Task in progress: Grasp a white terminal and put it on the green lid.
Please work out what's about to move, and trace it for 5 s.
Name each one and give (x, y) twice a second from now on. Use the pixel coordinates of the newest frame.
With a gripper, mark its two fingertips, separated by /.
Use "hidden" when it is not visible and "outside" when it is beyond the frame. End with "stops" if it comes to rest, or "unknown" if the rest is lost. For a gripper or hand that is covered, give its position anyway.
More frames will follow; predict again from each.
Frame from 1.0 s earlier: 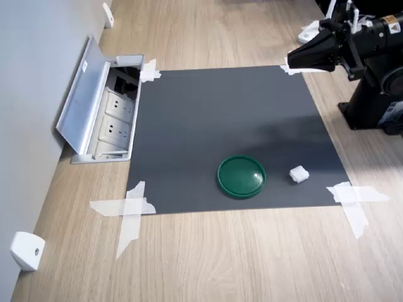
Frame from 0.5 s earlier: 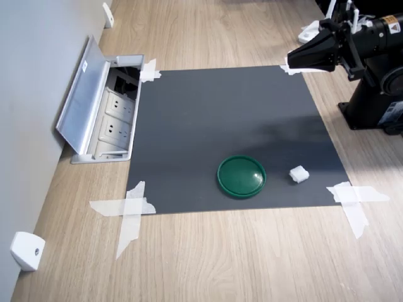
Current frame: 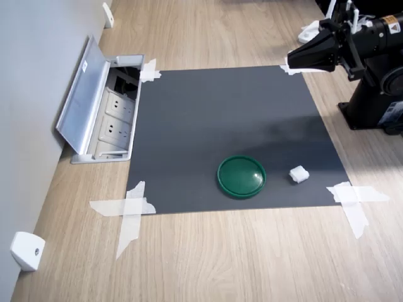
gripper: (291, 65)/(291, 65) (287, 56)/(287, 56) (278, 14)/(278, 14) (331, 74)/(331, 74) (346, 108)/(332, 108) (355, 117)/(310, 121) (338, 134)/(302, 141) (323, 151)/(294, 162) (322, 166)/(293, 179) (322, 167)/(291, 177) (317, 168)/(287, 179)

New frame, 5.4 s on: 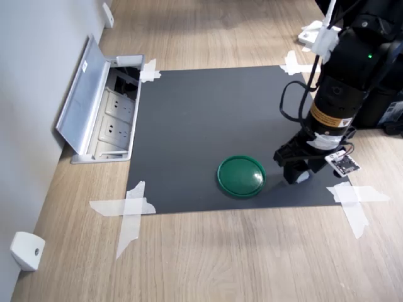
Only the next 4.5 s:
white terminal block: (299, 174) (300, 175) (303, 166) (253, 155) (244, 170) (242, 169) (242, 179) stops
gripper: (315, 169)/(289, 179) (312, 171)/(292, 178) (311, 163)/(294, 167) (265, 156)/(245, 156) (254, 171)/(236, 170) (255, 169)/(232, 168) (256, 167)/(231, 162) (243, 61)/(243, 61) outside (295, 23)/(295, 23)

